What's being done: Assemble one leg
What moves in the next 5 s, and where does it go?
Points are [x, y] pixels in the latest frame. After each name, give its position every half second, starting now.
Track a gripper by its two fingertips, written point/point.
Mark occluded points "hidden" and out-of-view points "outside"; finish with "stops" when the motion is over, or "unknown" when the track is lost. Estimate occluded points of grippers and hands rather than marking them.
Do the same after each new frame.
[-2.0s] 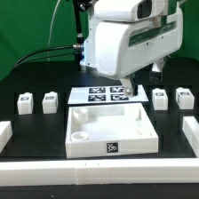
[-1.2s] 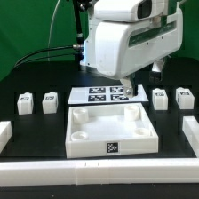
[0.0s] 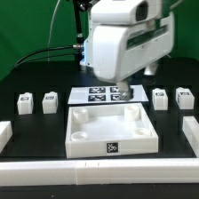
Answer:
white square tabletop: [111, 129] [111, 129] [111, 129] [111, 129] [110, 128] [109, 127] [107, 126] [112, 127] [129, 132] [145, 137] [147, 139]
gripper: [121, 100]/[138, 88] [111, 97]/[118, 85] [109, 100]/[116, 87] [104, 106]/[104, 94] [104, 114]/[104, 100] [104, 111]/[104, 105] [104, 108]/[104, 107] [105, 109]/[105, 107] [125, 113]/[125, 111] [139, 119]/[139, 118] [140, 120]/[140, 118]

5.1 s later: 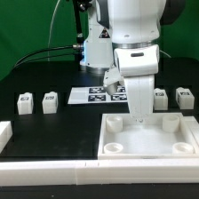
gripper: [140, 122]/[139, 116] [141, 126]/[139, 112] [139, 107]/[139, 96] [136, 97]/[141, 87] [129, 97]/[148, 87] [139, 92]/[168, 87] [164, 89]/[192, 85] [163, 87]/[190, 84] [166, 81]/[193, 80] [174, 86]/outside [176, 94]/outside

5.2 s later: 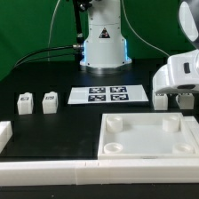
white table leg: [185, 98] [186, 98] [187, 98] [185, 89] [182, 77] [183, 69] [183, 71] [173, 75] [170, 78] [175, 83] [180, 89]
gripper: [176, 94]/outside [177, 100]/outside [183, 101]/[197, 100] [184, 100]/[196, 99] [178, 78]/[190, 77] [176, 65]/[189, 65] [180, 69]/[193, 68] [164, 71]/[178, 69] [164, 70]/[180, 68] [165, 73]/[181, 71] [179, 82]/[196, 80]

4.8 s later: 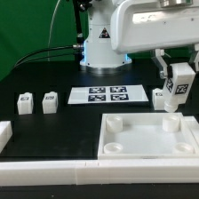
white table leg: [178, 86] [183, 92] [187, 98] [188, 103] [187, 109] [184, 120] [186, 123] [187, 127] [186, 129] stops
gripper: [173, 78]/[190, 75] [180, 85]/[197, 82] [180, 87]/[197, 84] [181, 90]/outside [178, 98]/[197, 95] [175, 108]/[193, 105] [178, 110]/[196, 107] [178, 116]/[196, 114] [171, 118]/outside [167, 114]/outside [172, 110]/outside

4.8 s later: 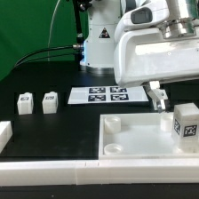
white table leg: [186, 130] [186, 130] [186, 130] [186, 130] [186, 130] [185, 129] [187, 129] [187, 129] [188, 130] [190, 131] [191, 131]
gripper: [169, 111]/outside [175, 109]/outside [171, 107]/outside [172, 115]/outside [167, 121]/outside [178, 118]/[196, 114] [178, 117]/[197, 115] [177, 115]/[196, 119] [182, 112]/[194, 121] [181, 110]/[197, 123] [171, 114]/outside

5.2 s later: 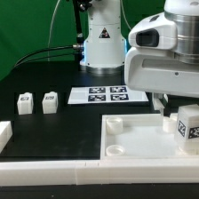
gripper: [170, 117]/outside [173, 122]/outside [181, 120]/outside [181, 119]/outside [181, 116]/outside [187, 114]/outside [184, 111]/outside [174, 114]/outside [170, 122]/outside [175, 123]/outside [180, 123]/[197, 120]

